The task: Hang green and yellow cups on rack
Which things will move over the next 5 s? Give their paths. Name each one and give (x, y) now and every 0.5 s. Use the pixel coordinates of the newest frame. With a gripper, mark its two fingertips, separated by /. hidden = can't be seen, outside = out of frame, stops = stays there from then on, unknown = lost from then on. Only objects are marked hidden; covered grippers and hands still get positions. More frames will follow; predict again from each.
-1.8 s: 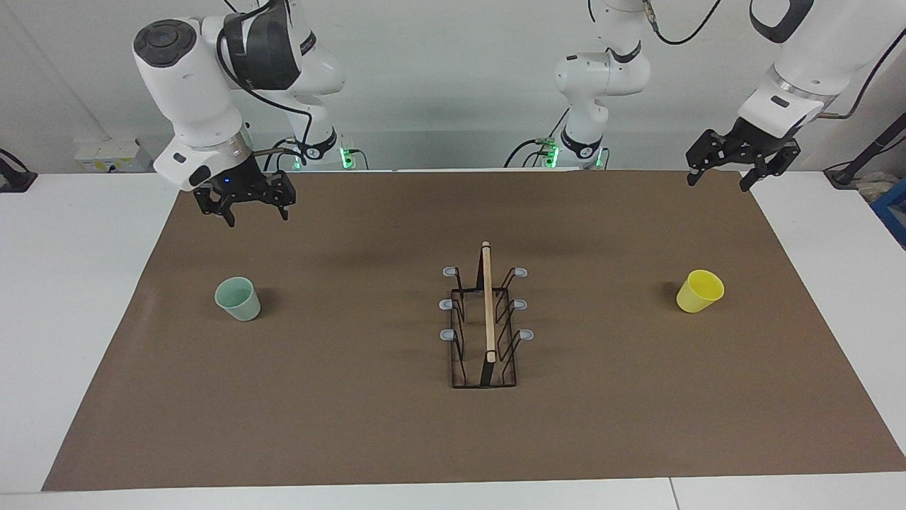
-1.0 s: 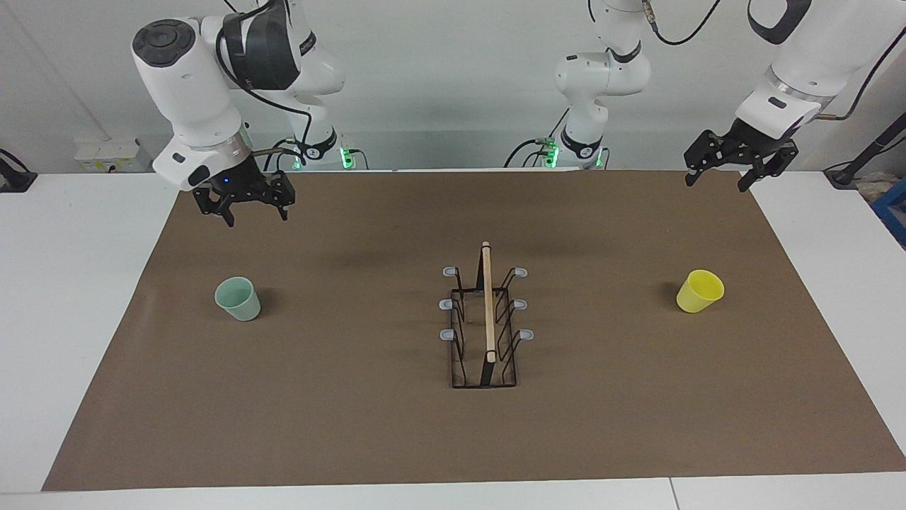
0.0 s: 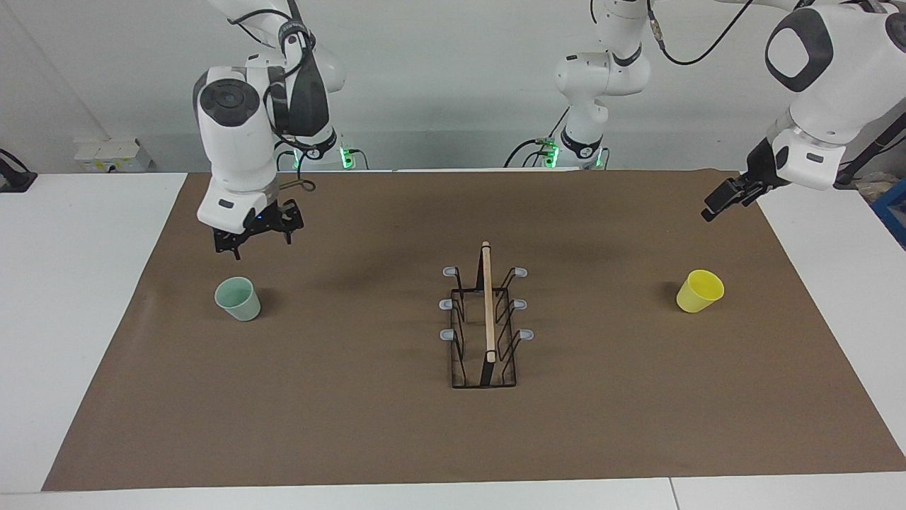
robot's left gripper: (709, 217)/(743, 203) (727, 250)/(742, 225) (749, 274)/(751, 244) (763, 301)/(754, 268) (758, 307)/(744, 273) (746, 295)/(725, 263) (733, 291)/(706, 263) (727, 304)/(696, 276) (718, 305)/(687, 278) (711, 315)/(679, 289) (704, 314)/(681, 295)
robot's right gripper: (240, 256)/(286, 242) (246, 288)/(282, 263) (256, 307)/(278, 277) (260, 311)/(278, 281) (269, 317)/(278, 285) (272, 318)/(277, 286) (259, 320)/(264, 288) (251, 318)/(257, 286) (240, 319)/(248, 287) (233, 319)/(242, 287) (230, 320)/(240, 288)

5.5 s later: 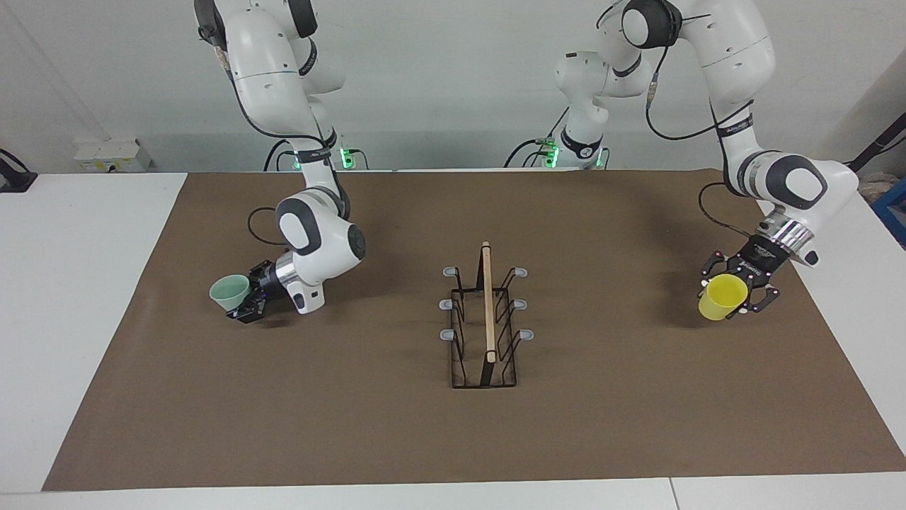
green cup: (234, 295) (235, 295) (239, 294) (253, 291) (289, 288) (330, 285) (358, 277) (378, 266) (401, 251) (429, 243) (446, 242)
yellow cup: (722, 296) (719, 288) (700, 275) (671, 269) (644, 271) (617, 279) (584, 278) (560, 274) (547, 269) (535, 272) (521, 277)
robot's left gripper: (727, 318)/(701, 299) (732, 312)/(706, 291) (707, 296)/(690, 275) (679, 294)/(673, 273) (652, 295)/(655, 274) (621, 299)/(634, 280) (589, 296)/(606, 280) (560, 290)/(579, 277) (549, 286)/(569, 273) (535, 289)/(555, 275) (524, 288)/(548, 273)
robot's right gripper: (229, 316)/(236, 294) (230, 316)/(237, 294) (233, 316)/(246, 295) (237, 307)/(258, 288) (285, 303)/(306, 284) (317, 303)/(342, 284) (345, 295)/(372, 274) (370, 292)/(391, 264) (403, 274)/(423, 243) (446, 260)/(467, 233) (449, 263)/(469, 238)

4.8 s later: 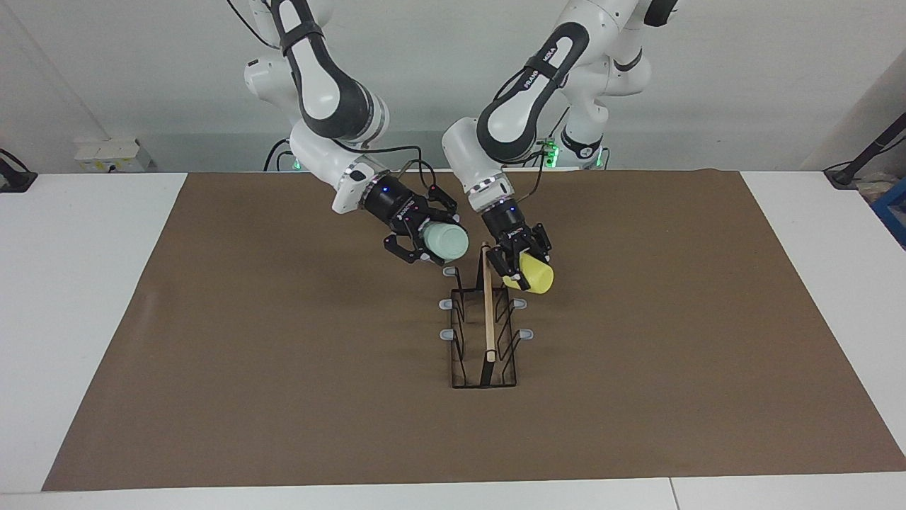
green cup: (443, 239) (450, 245) (453, 252) (453, 252) (456, 256) (459, 261) (459, 268) (454, 273) stops
robot's left gripper: (529, 290)/(549, 277) (517, 285)/(546, 268) (526, 285)/(556, 264) (561, 296)/(596, 273) (595, 302)/(633, 280) (627, 298)/(668, 280) (674, 280)/(719, 271) (699, 251)/(747, 249) (706, 217)/(754, 218) (704, 199)/(752, 202) (711, 197)/(759, 199)
robot's right gripper: (445, 262)/(466, 236) (452, 265)/(472, 240) (455, 270)/(474, 247) (455, 270)/(473, 247) (461, 272)/(480, 248) (461, 279)/(481, 255) (462, 286)/(481, 263) (457, 289)/(475, 266) (446, 290)/(471, 259) (450, 270)/(478, 238) (425, 262)/(452, 236)

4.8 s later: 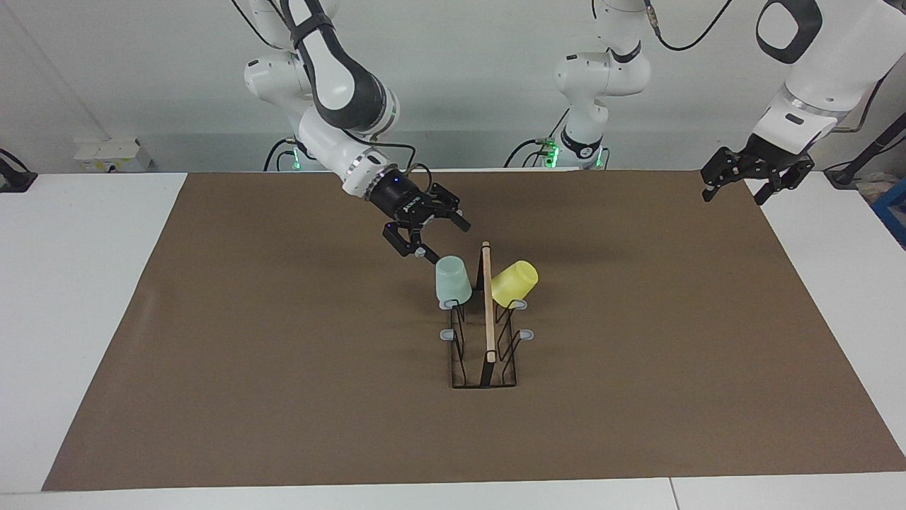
robot's left gripper: (709, 197)/(758, 200) (709, 197)/(757, 199) (704, 196)/(751, 199) (702, 196)/(750, 199) (701, 196)/(749, 199) (699, 192)/(747, 195) stops
robot's right gripper: (439, 259)/(467, 230) (400, 278)/(419, 256) (362, 283)/(370, 256) (327, 279)/(336, 244) (313, 275)/(337, 240) (302, 263)/(333, 232) (283, 229)/(322, 204) (263, 222)/(306, 203) (234, 223)/(282, 214) (234, 220)/(282, 219) (242, 222)/(290, 220)

